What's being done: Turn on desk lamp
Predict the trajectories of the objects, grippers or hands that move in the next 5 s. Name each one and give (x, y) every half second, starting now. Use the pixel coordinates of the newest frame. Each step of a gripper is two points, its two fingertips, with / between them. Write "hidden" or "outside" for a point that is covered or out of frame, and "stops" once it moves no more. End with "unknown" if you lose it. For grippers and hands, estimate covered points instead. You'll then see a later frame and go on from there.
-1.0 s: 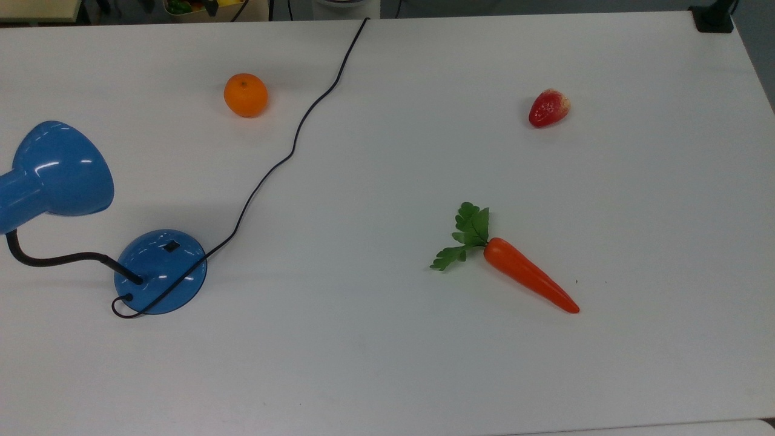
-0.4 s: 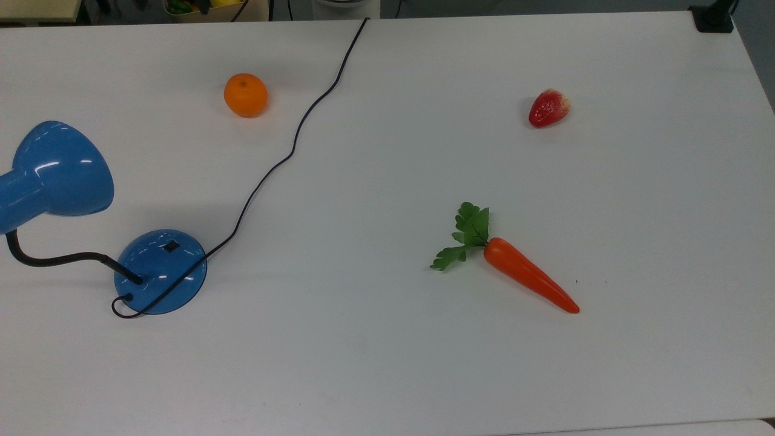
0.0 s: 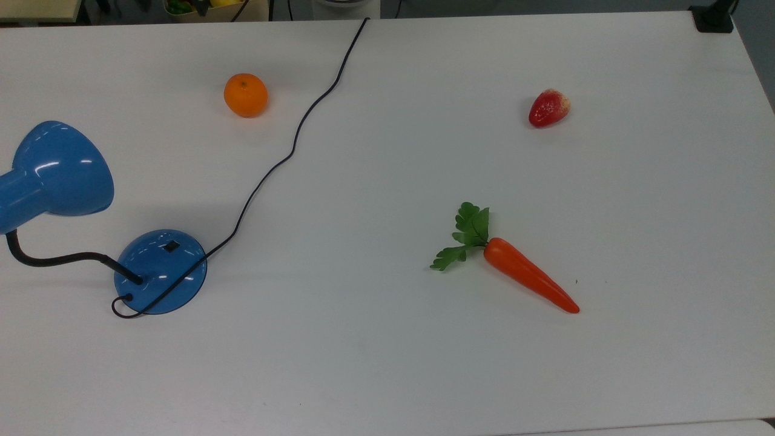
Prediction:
gripper: (148, 9)/(201, 12) (170, 15)/(176, 16) (161, 48)/(165, 50) (170, 118)/(170, 119) (162, 170)/(163, 171) (163, 213)/(164, 214) (162, 227)/(163, 228) (162, 239)/(163, 240) (160, 247)/(162, 248) stops

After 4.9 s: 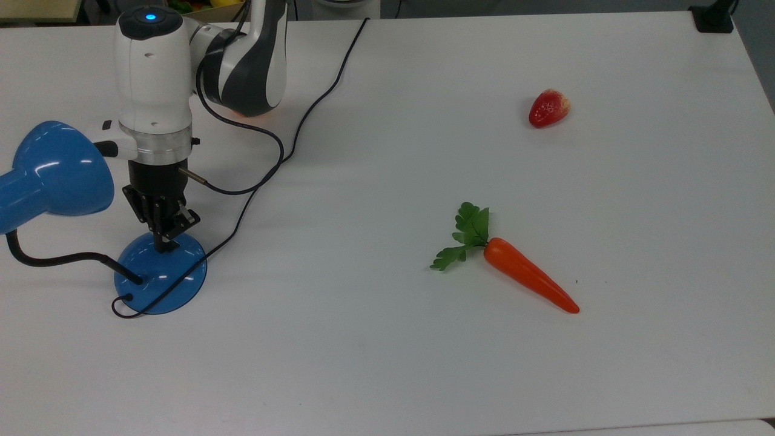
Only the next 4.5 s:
gripper: (163, 248)/(164, 250) (165, 249)/(167, 250) (169, 250)/(171, 252) (169, 251)/(171, 252) (169, 253)/(171, 254) (168, 255)/(170, 256) (173, 213)/(176, 215) (191, 115)/(216, 122) (200, 53)/(258, 59) (197, 13)/(257, 15)

